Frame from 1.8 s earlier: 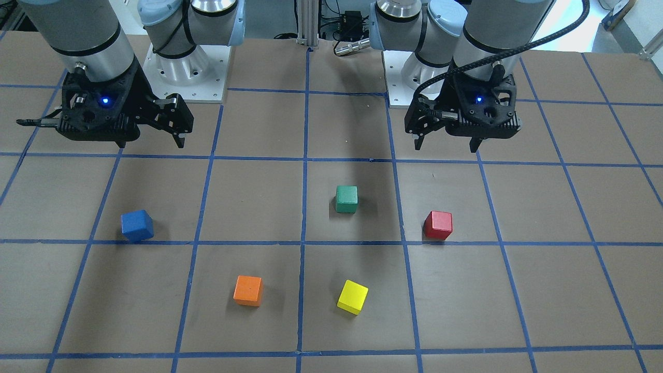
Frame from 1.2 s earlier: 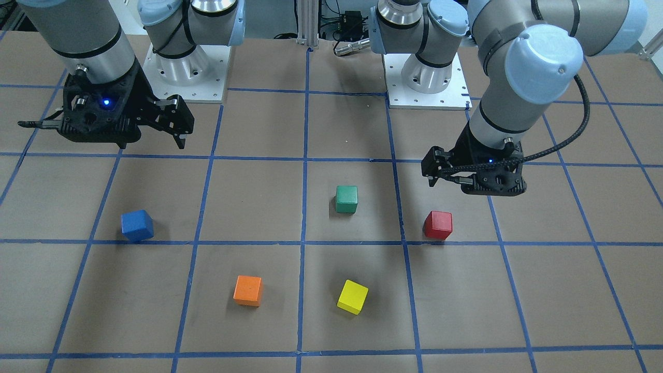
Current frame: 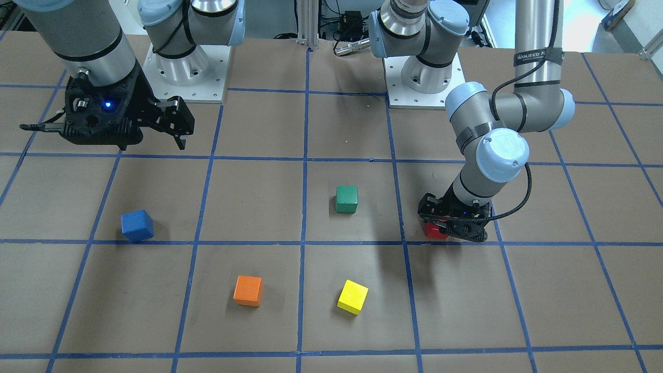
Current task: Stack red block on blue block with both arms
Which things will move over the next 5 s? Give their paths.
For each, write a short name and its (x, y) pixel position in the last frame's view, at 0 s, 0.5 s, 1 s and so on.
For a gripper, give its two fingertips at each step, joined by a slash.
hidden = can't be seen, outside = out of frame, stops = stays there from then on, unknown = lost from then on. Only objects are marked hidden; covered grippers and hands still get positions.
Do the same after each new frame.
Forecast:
red block: (438, 225) (444, 230) (393, 225) (345, 223) (322, 235) (307, 245) stops
robot's left gripper: (462, 226)/(427, 218) (457, 231)/(436, 227) (431, 229)/(407, 226) (350, 221)/(326, 220) (322, 237)/(300, 237) (322, 243)/(296, 242) (362, 231)/(321, 228) (431, 184)/(385, 178) (454, 147)/(406, 141) (468, 158)/(418, 155) (469, 157)/(418, 153)
robot's right gripper: (182, 146)/(129, 147) (182, 146)/(128, 147) (182, 146)/(128, 147) (182, 147)/(129, 148) (184, 147)/(132, 148) (184, 147)/(132, 148) (184, 147)/(131, 148) (185, 147)/(133, 148) (194, 172)/(142, 174) (243, 206)/(195, 207) (287, 228)/(244, 229)

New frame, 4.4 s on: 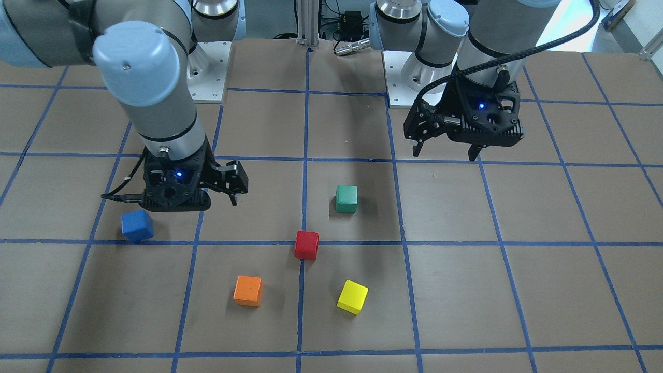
red block: (307, 245) (307, 245) (307, 245) (307, 245) (307, 245) (306, 244) (292, 234) (241, 221) (191, 215) (141, 208) (132, 212)
robot's right gripper: (233, 200)/(184, 201) (280, 224)/(236, 226) (314, 238)/(273, 237) (328, 241)/(290, 240) (328, 243)/(291, 241) (320, 244)/(299, 242) (307, 233)/(284, 230) (243, 208)/(217, 207) (182, 194)/(156, 196) (154, 200)/(128, 206) (145, 209)/(120, 216)

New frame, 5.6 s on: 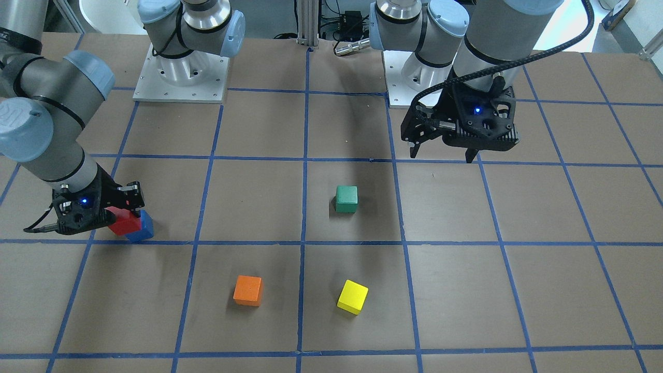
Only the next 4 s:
robot's right gripper: (138, 215)/(114, 221) (138, 219)/(114, 225) (139, 218)/(113, 224) (138, 216)/(111, 222) (136, 211)/(105, 218) (141, 184)/(97, 192) (154, 158)/(107, 161) (189, 148)/(140, 148) (185, 140)/(134, 139)

